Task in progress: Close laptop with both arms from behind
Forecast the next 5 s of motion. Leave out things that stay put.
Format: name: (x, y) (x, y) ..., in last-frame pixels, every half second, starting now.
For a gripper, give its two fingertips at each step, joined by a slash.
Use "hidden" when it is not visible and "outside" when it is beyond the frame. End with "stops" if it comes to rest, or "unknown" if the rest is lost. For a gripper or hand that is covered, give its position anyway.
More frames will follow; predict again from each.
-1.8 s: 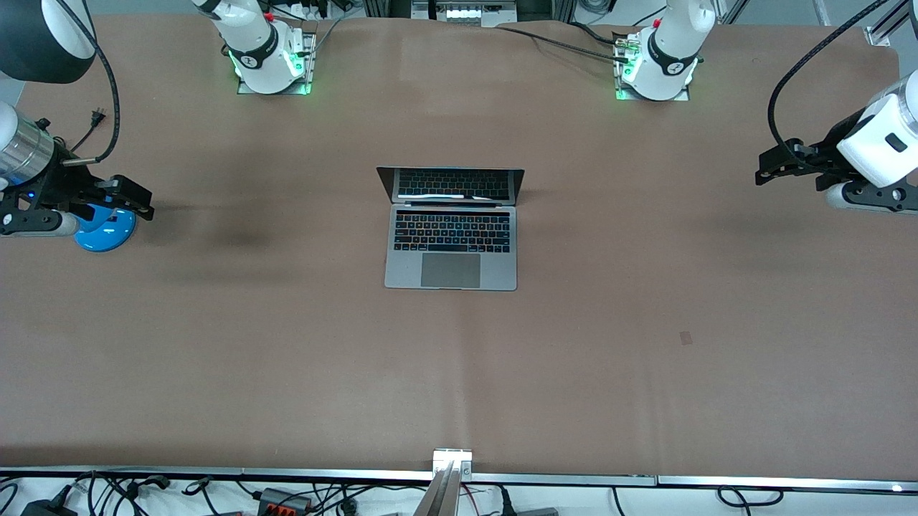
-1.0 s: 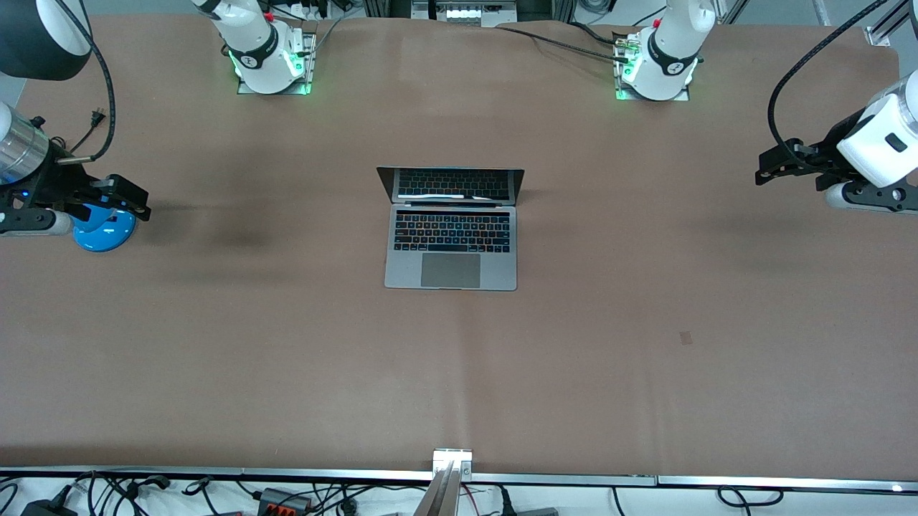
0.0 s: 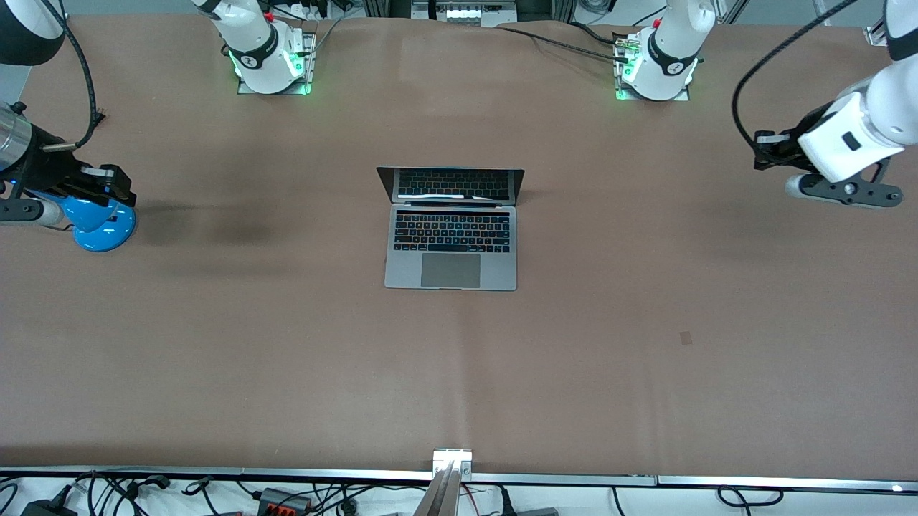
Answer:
silver laptop: (452, 228) (452, 228) (452, 228) (452, 228) (452, 228) (452, 228) (452, 228) (452, 233) (451, 240) stops
robot's left gripper: (757, 164)/(758, 164) (732, 151)/(733, 151) (647, 134)/(647, 134) (609, 112)/(609, 113) (564, 106)/(565, 107) (531, 113)/(531, 113) (508, 142)/(508, 142) (501, 166)/(501, 167) (500, 175)/(500, 175) (494, 196)/(494, 196) (493, 211)/(493, 211)
robot's right gripper: (109, 201)/(134, 201) (173, 199)/(173, 199) (250, 192)/(251, 192) (297, 163)/(298, 163) (349, 137)/(350, 137) (371, 148)/(371, 148) (389, 159)/(389, 159) (397, 178)/(397, 178) (401, 193)/(402, 193) (405, 206)/(405, 206) (407, 219)/(407, 219)

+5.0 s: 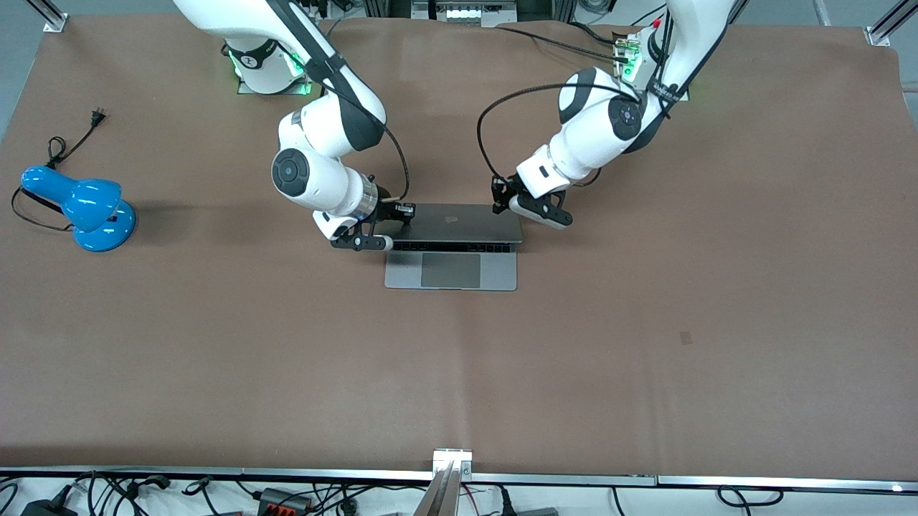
robot's left gripper: (493, 210)/(493, 210) (491, 227)/(492, 227) (491, 244)/(491, 244) (491, 253)/(492, 253) (491, 255)/(491, 255) (494, 263)/(495, 263) (517, 245)/(518, 245) (581, 236)/(582, 236) (650, 229)/(657, 233) (729, 188)/(775, 200) (764, 166)/(824, 169)
robot's right gripper: (406, 219)/(407, 219) (409, 230)/(410, 230) (410, 244)/(410, 244) (410, 252)/(411, 252) (411, 253)/(411, 253) (402, 264)/(402, 264) (341, 255)/(341, 255) (238, 218)/(238, 218) (199, 216)/(200, 216) (170, 220)/(191, 217) (126, 224)/(179, 216)

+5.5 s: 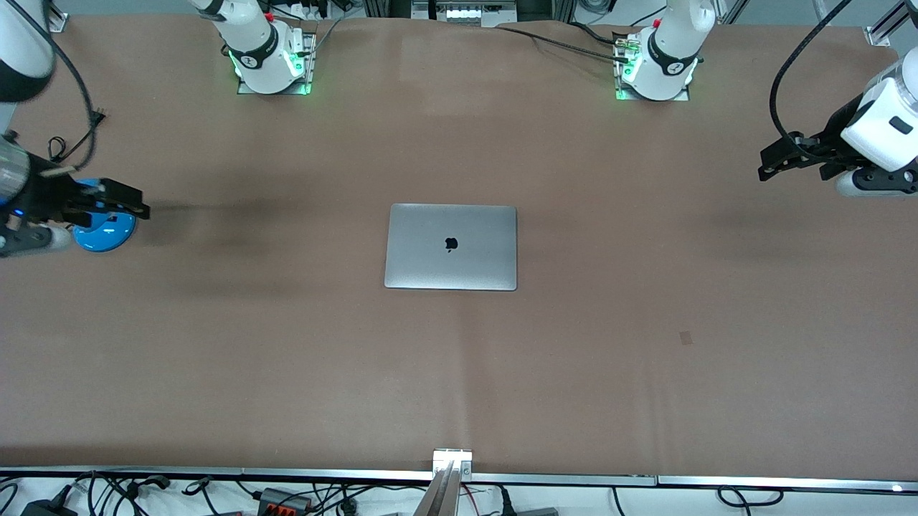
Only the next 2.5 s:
robot's right gripper: (93, 222)/(147, 214) (88, 194)/(143, 187) (88, 193)/(145, 186) (86, 193)/(142, 187) (91, 199)/(146, 192) (86, 198)/(139, 200)

